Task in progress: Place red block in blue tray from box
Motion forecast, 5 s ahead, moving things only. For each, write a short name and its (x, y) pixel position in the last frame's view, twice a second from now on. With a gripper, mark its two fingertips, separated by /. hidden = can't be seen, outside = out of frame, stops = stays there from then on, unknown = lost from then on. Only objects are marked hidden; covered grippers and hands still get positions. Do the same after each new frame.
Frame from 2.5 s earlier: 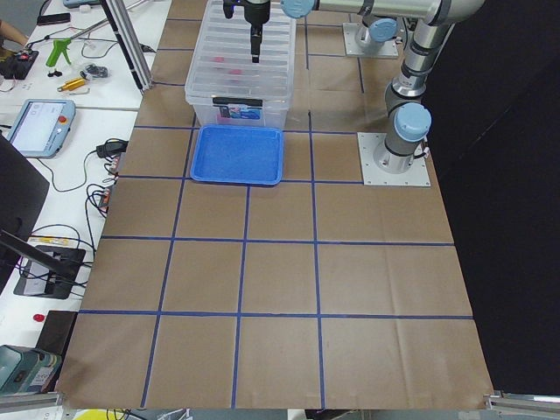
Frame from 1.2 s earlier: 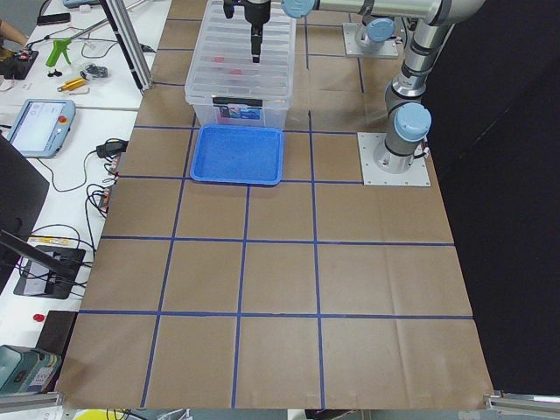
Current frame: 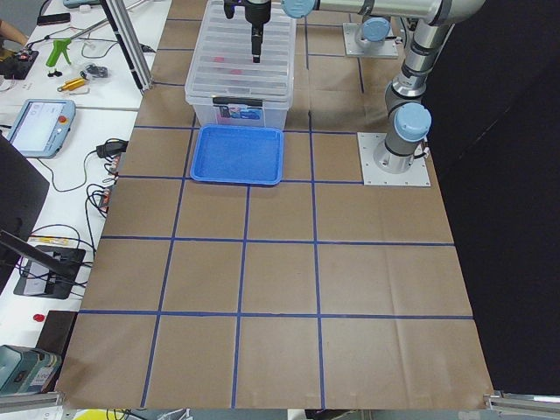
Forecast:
clear plastic box lid: (243, 44) (244, 38) (245, 31) (247, 22) (248, 18) stops
robot's left gripper: (257, 63)/(258, 45) (257, 63)/(258, 45) (256, 63)/(259, 46) (250, 66)/(263, 51) (245, 64)/(267, 54) (244, 69)/(269, 64) (240, 79)/(263, 77) (237, 95)/(258, 93) (238, 104)/(258, 102) (240, 108)/(259, 106) (245, 109)/(253, 108)
robot's right gripper: (263, 7)/outside (266, 5)/outside outside outside outside outside outside outside outside stops

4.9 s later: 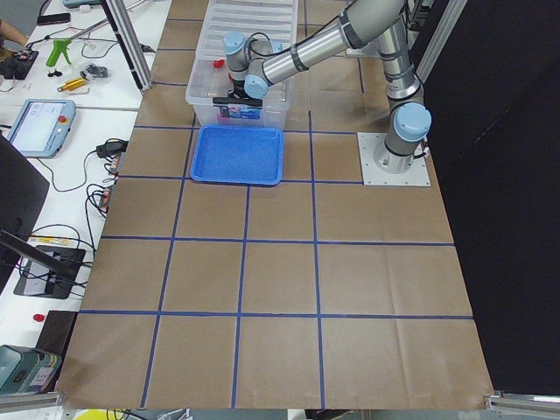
clear plastic box lid: (248, 17) (248, 17) (248, 17) (248, 17) (248, 17) (248, 17) (248, 17) (247, 25) (246, 34) (244, 41) (243, 45)
red block: hidden hidden (243, 81) (240, 91) (241, 111) (243, 131) (244, 152) stops
robot's left gripper: (245, 109)/(254, 108) (241, 101)/(249, 101) (240, 83)/(248, 82) (237, 93)/(246, 92) (241, 122)/(250, 122) (241, 144)/(250, 144) (241, 151)/(250, 151) (239, 150)/(250, 151) (232, 133)/(253, 133) (234, 96)/(256, 92) (236, 65)/(255, 56)
robot's right gripper: outside outside outside outside outside outside outside outside outside (264, 0)/outside outside

